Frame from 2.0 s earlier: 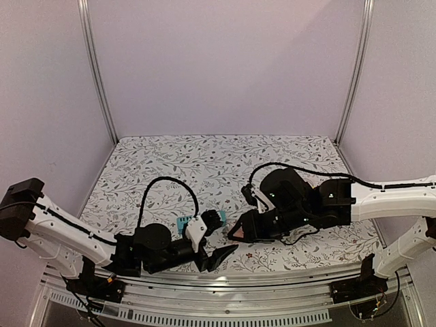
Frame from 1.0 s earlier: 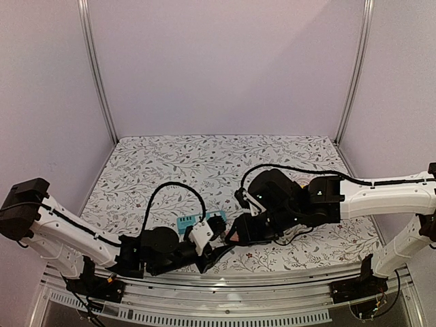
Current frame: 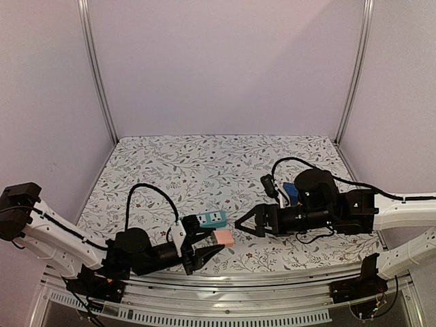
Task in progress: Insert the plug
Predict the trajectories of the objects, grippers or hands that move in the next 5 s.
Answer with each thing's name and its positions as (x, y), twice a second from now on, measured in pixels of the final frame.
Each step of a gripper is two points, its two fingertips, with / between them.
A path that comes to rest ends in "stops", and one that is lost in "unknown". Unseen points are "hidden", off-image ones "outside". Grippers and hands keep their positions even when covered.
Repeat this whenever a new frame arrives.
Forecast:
pink plug: (223, 238) (214, 238) (212, 239) (210, 240) (209, 239) (210, 225) (223, 202) hidden hidden hidden hidden
robot's left gripper: (216, 231)/(224, 245) (209, 232)/(214, 248) (205, 233)/(209, 249) (204, 233)/(209, 250) (205, 232)/(209, 249) (199, 218)/(213, 247) (178, 200)/(200, 217) (172, 201)/(196, 214) (169, 200)/(192, 212) (165, 200)/(188, 211) (163, 201)/(186, 211)
robot's right gripper: (235, 224)/(255, 227) (228, 231)/(234, 238) (206, 241)/(210, 246) (202, 242)/(204, 246) (202, 240)/(205, 244) (201, 227)/(205, 229) (216, 199)/(224, 197) (226, 215)/(231, 208) (226, 222)/(229, 215) (229, 223)/(229, 216) (226, 219)/(224, 212)

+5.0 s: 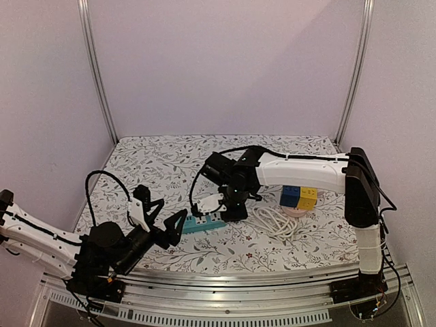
teal power strip: (202, 221) (202, 221) (201, 221) (200, 221) (199, 221) (202, 228) (206, 250) (211, 256) stops
robot's right gripper: (227, 220)/(225, 212) (219, 218)/(217, 210) (219, 220)/(217, 212) (217, 223)/(215, 215) (215, 219)/(213, 211) (217, 223)/(215, 216) (226, 246)/(224, 238) (231, 243)/(228, 235) (227, 248)/(225, 240) (228, 251)/(225, 243) (229, 248)/(226, 240)

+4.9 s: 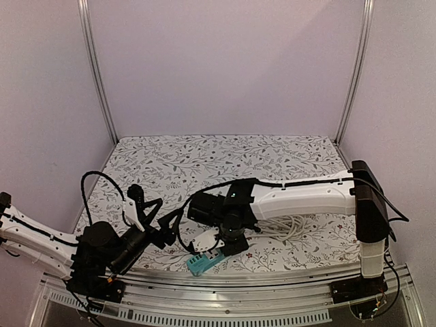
robot's right gripper: (229, 248)/(226, 240) (230, 248)/(226, 240) (232, 248)/(228, 241) (235, 250)/(229, 243) (233, 250)/(228, 244) (233, 250)/(228, 244) (244, 260)/(226, 238) (239, 255)/(221, 231) (236, 248)/(218, 222) (233, 238)/(218, 207) (216, 200)/(224, 165)

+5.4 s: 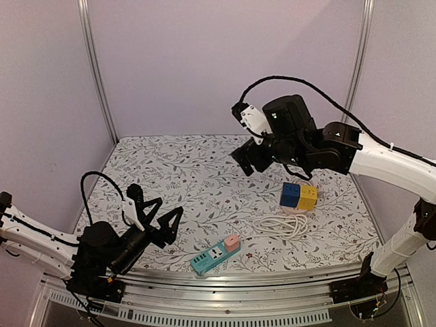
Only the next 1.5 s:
robot's left gripper: (161, 200)/(182, 208) (157, 198)/(182, 207) (140, 198)/(167, 198) (132, 199)/(159, 194)
robot's right gripper: (233, 155)/(260, 133) (286, 153)/(316, 154) (330, 158)/(351, 176) (352, 169)/(363, 192)

